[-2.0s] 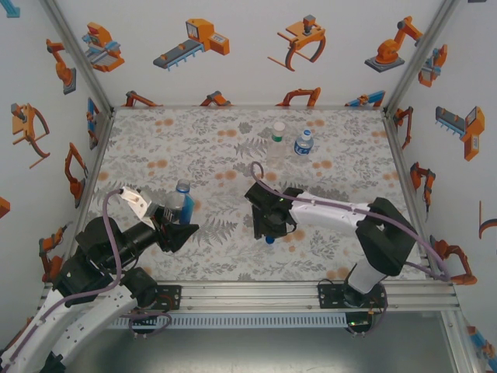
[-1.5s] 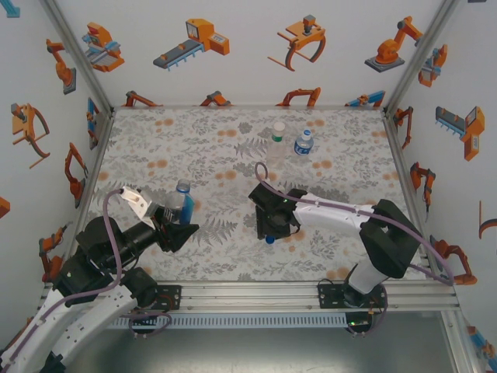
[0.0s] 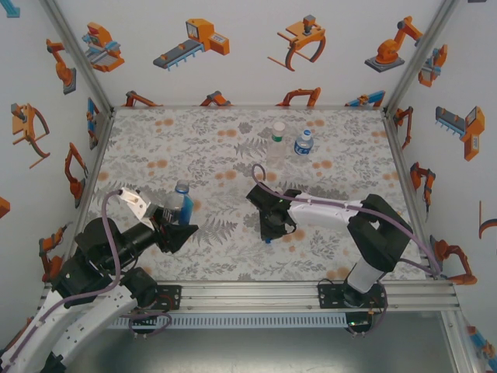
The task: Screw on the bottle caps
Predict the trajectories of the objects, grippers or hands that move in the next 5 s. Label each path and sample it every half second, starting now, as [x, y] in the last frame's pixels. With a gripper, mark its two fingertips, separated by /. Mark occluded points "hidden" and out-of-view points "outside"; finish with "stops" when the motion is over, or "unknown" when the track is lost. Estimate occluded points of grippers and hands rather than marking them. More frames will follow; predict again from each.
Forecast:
clear bottle with teal-blue label: [178, 205] [177, 205] [177, 205] [179, 204] [180, 204] [180, 204] [184, 205] [196, 210] [209, 216] [217, 220] [218, 222]
blue bottle cap: [268, 239] [271, 233] [273, 229] [273, 229] [274, 229] [274, 229] [273, 227] [265, 217] [258, 207] [249, 204] [243, 212]
robot's left gripper: [182, 204]/[192, 215] [182, 204]/[192, 215] [182, 204]/[192, 215] [184, 203]/[194, 214] [184, 203]/[194, 214] [184, 203]/[194, 214] [184, 203]/[194, 214] [199, 204]/[209, 216] [216, 208]/[220, 225] [220, 214]/[222, 233] [221, 218]/[222, 236]
robot's right gripper: [262, 226]/[268, 226] [262, 214]/[267, 216] [277, 209]/[288, 214] [269, 216]/[282, 216] [268, 216]/[279, 216] [268, 216]/[278, 216] [268, 216]/[277, 215] [260, 194]/[269, 193] [250, 190]/[253, 180] [246, 206]/[244, 193] [240, 214]/[238, 201]

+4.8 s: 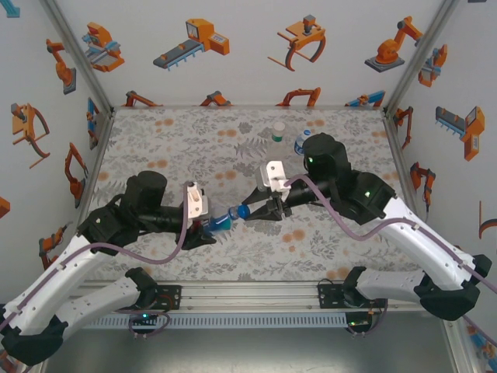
robot's right gripper: [241, 214]/[238, 201] [240, 215]/[237, 202] [239, 218]/[235, 205] [238, 221]/[235, 207] [236, 200]/[240, 193] [243, 186]/[249, 189] [241, 188]/[250, 192] [245, 187]/[252, 192] [246, 180]/[256, 186] [248, 171]/[261, 170] [246, 212]/[247, 191]

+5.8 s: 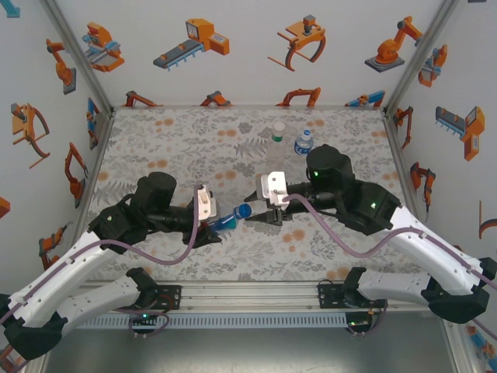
robot's right gripper: [241, 217]/[240, 199] [239, 215]/[238, 202] [240, 196]/[245, 192] [248, 191]/[253, 196] [251, 176]/[265, 173] [246, 222]/[245, 197] [241, 226]/[238, 207] [236, 220]/[236, 207] [240, 193]/[247, 195] [242, 183]/[254, 188] [246, 208]/[251, 184]

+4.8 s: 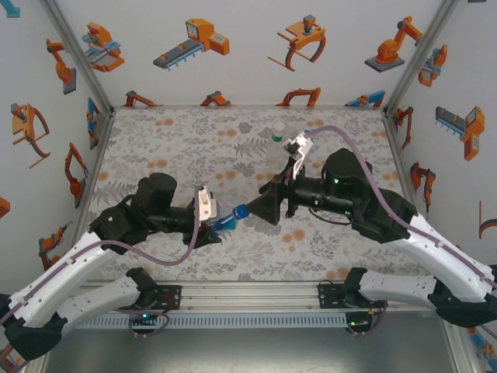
robot's right gripper: [247, 189]/[258, 176] [245, 226]/[241, 200] [241, 227]/[237, 207] [238, 223]/[236, 209] [235, 211]/[237, 202] [246, 191]/[252, 196] [244, 182]/[256, 181] [248, 218]/[248, 195] [241, 225]/[238, 203] [238, 224]/[235, 207] [236, 222]/[234, 210]

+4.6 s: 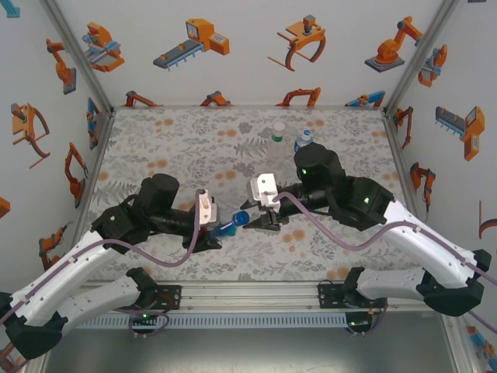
robot's left gripper: [228, 224]/[228, 242] [227, 225]/[226, 242] [226, 219]/[227, 236] [232, 213]/[233, 230] [230, 217]/[231, 234] [226, 222]/[226, 240] [226, 225]/[225, 243] [226, 225]/[225, 243] [226, 220]/[226, 238] [229, 215]/[230, 233] [229, 218]/[229, 236]
robot's right gripper: [238, 224]/[235, 207] [235, 221]/[233, 208] [243, 195]/[249, 198] [248, 184]/[258, 188] [253, 185]/[262, 171] [243, 217]/[241, 195] [238, 222]/[234, 204] [232, 220]/[230, 208] [238, 195]/[244, 195] [244, 186]/[253, 190] [245, 201]/[251, 181]

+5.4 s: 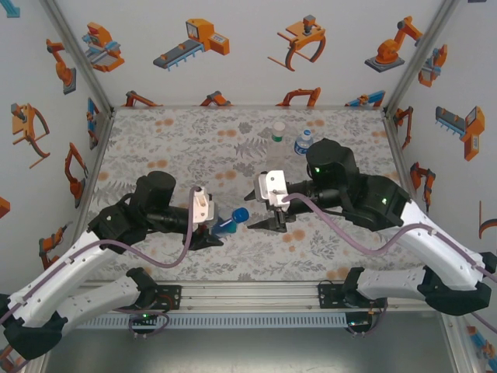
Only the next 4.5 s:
robot's right gripper: [243, 223]/[239, 199] [238, 225]/[234, 206] [235, 220]/[233, 207] [241, 192]/[248, 192] [242, 185]/[251, 187] [244, 203]/[248, 184] [238, 223]/[234, 201] [232, 223]/[228, 204] [229, 216]/[228, 204] [238, 190]/[244, 193]

